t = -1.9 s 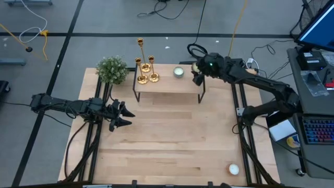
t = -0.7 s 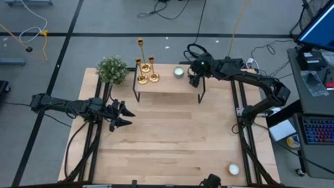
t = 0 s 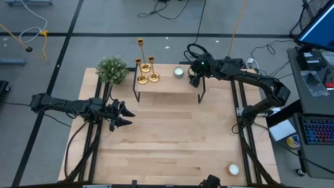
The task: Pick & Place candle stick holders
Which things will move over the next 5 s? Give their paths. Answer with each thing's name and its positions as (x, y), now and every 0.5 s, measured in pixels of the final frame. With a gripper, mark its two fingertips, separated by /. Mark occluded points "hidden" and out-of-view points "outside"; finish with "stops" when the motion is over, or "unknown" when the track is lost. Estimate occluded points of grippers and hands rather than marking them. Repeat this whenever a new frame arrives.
robot's right gripper: (188, 76)/(193, 68) (188, 76)/(193, 67) (186, 77)/(190, 68) (187, 76)/(191, 67) (185, 75)/(191, 65) (191, 79)/(198, 68) (218, 114)/(224, 106) (231, 134)/(240, 127) (228, 153)/(236, 147) (231, 162)/(238, 156) (232, 167)/(239, 161)

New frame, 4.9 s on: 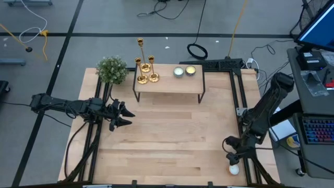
white candle in orange holder: (233, 169) (233, 169) (233, 169) (233, 169) (233, 169) (233, 169) (233, 169) (232, 168) (232, 168) (228, 165) (223, 161)
robot's right gripper: (232, 166)/(239, 161) (232, 167)/(239, 160) (229, 168)/(234, 161) (228, 170)/(233, 161) (229, 171)/(233, 161) (229, 170)/(232, 160) (228, 167)/(230, 158) (228, 163)/(229, 157) (228, 162)/(229, 158) (225, 160)/(226, 158) (220, 157)/(221, 154)

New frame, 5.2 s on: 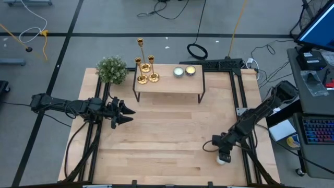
white candle in orange holder: (221, 160) (218, 156) (215, 152) (210, 145) (200, 121) (191, 93) (189, 82) stops
robot's right gripper: (219, 156)/(219, 154) (216, 153)/(217, 151) (214, 150)/(214, 150) (209, 145)/(209, 145) (199, 122)/(199, 122) (192, 84)/(192, 84) (192, 76)/(192, 76) (190, 78)/(190, 78) (188, 78)/(188, 78) (186, 78)/(186, 75) (191, 78)/(192, 73)

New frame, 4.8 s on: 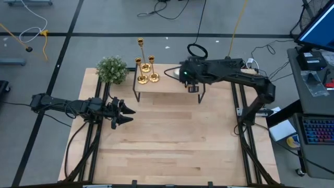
robot's left gripper: (136, 113)/(134, 119) (136, 113)/(134, 119) (136, 113)/(134, 119) (136, 113)/(134, 120) (136, 113)/(134, 119) (130, 120)/(124, 129) (125, 116)/(120, 126) (125, 115)/(121, 125) (126, 116)/(121, 125) (128, 118)/(124, 128) (129, 120)/(124, 129)
robot's right gripper: (188, 76)/(188, 71) (198, 83)/(199, 78) (205, 87)/(206, 83) (207, 89)/(207, 85) (212, 95)/(211, 91) (219, 95)/(218, 91) (224, 100)/(223, 96) (223, 101)/(222, 98) (215, 103)/(215, 100) (210, 104)/(210, 101) (209, 104)/(210, 101)

